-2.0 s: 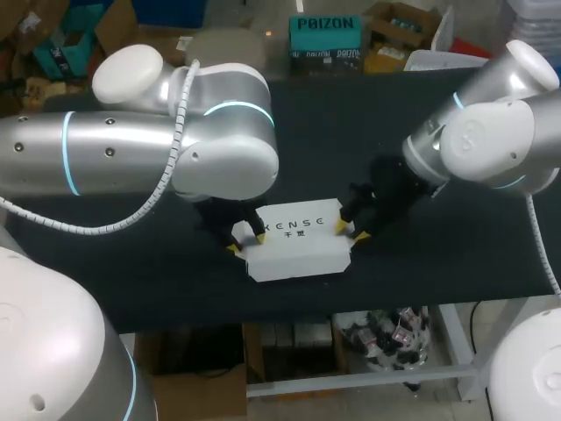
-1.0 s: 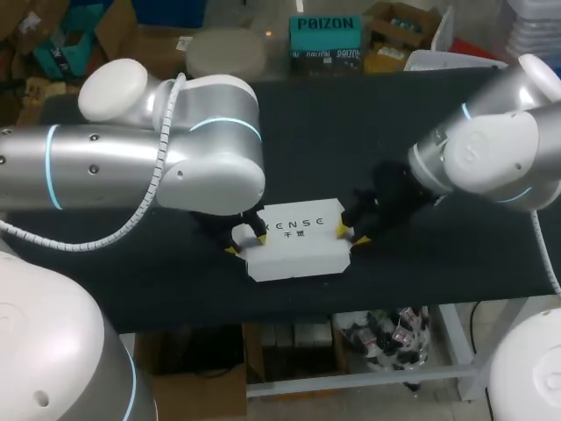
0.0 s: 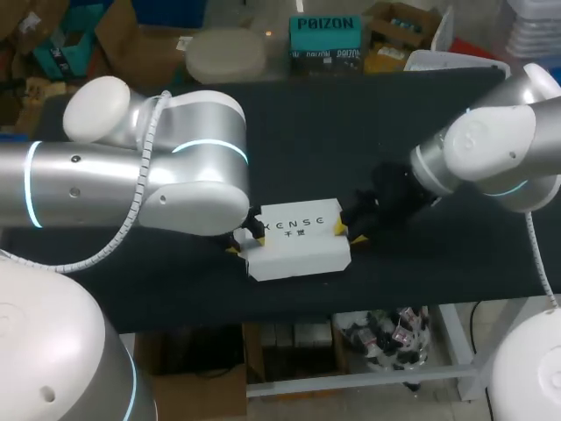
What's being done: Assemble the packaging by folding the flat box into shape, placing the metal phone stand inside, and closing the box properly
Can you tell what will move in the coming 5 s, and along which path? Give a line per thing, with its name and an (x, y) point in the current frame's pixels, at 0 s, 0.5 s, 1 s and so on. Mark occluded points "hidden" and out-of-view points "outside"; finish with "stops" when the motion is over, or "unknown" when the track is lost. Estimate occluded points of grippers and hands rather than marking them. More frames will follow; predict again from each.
white cardboard box: (294, 239) (295, 239) (296, 240) (297, 240) (297, 239) (296, 237) (296, 235) (295, 233) (295, 232) stops
robot's left gripper: (247, 242) (248, 243) (251, 243) (253, 242) (253, 240) (251, 237) (252, 234) (251, 232) (249, 229) (248, 225) (247, 224)
robot's right gripper: (348, 234) (348, 235) (348, 236) (348, 236) (347, 234) (346, 232) (347, 230) (346, 227) (345, 224) (344, 221) (344, 218)

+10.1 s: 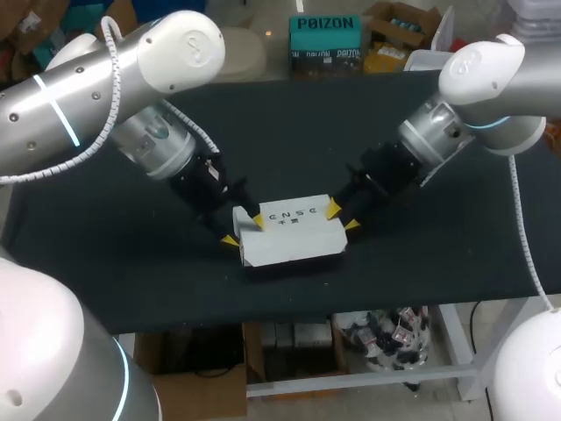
robot's left gripper: (246, 230) (247, 226) (247, 226) (247, 226) (246, 226) (245, 226) (247, 224) (248, 221) (247, 217) (246, 214) (243, 212)
robot's right gripper: (340, 220) (341, 219) (342, 218) (341, 217) (341, 217) (342, 216) (340, 214) (339, 210) (338, 208) stops

